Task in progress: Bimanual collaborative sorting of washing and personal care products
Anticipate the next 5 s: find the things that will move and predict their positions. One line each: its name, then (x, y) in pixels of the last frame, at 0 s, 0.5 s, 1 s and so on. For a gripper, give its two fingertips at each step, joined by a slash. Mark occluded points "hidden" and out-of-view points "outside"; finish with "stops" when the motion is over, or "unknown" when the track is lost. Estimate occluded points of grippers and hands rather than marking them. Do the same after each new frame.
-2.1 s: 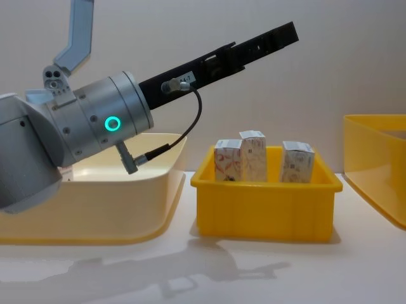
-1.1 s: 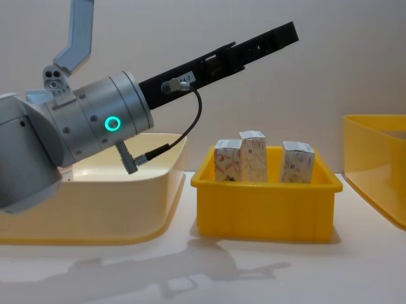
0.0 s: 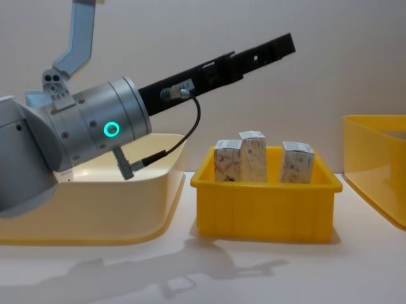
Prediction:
left gripper: (291, 43)/(233, 59) (273, 89)/(227, 92) (249, 120)/(201, 114) (222, 138)/(170, 125) (194, 145)/(139, 126) (181, 147)/(125, 125) stops
right gripper: outside (382, 117)/(405, 116) (355, 140)/(405, 136) (348, 144)/(405, 138) (341, 142)/(398, 135) (322, 138)/(379, 133) (296, 139)/(350, 135) (276, 147)/(330, 143) (268, 154)/(322, 152) (267, 157)/(317, 155) (271, 157)/(307, 155)

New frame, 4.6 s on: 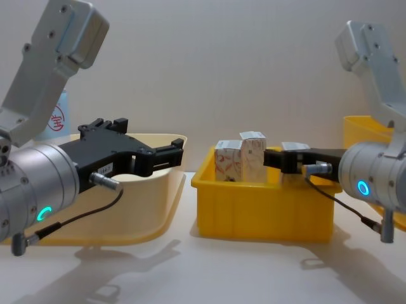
white patterned carton: (294, 181) (290, 180) (289, 162) (296, 117) (325, 63) (376, 35) (405, 35) hidden hidden hidden hidden
right gripper: (267, 158)/(316, 156) (273, 156)/(305, 155) (276, 139)/(302, 138) (285, 94)/(311, 94) (317, 38)/(343, 38) (372, 6)/(388, 6) (405, 6)/(405, 6) outside outside outside outside

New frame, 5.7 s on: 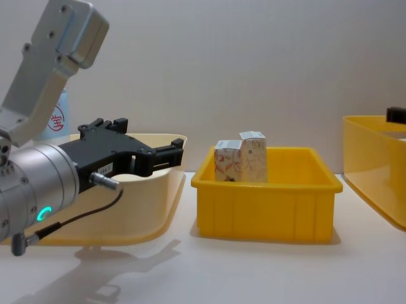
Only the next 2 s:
right gripper: (390, 115)/(405, 114) (366, 87)/(405, 86) (354, 79)/(405, 79) (356, 101)/(405, 102) (352, 129)/(405, 131)

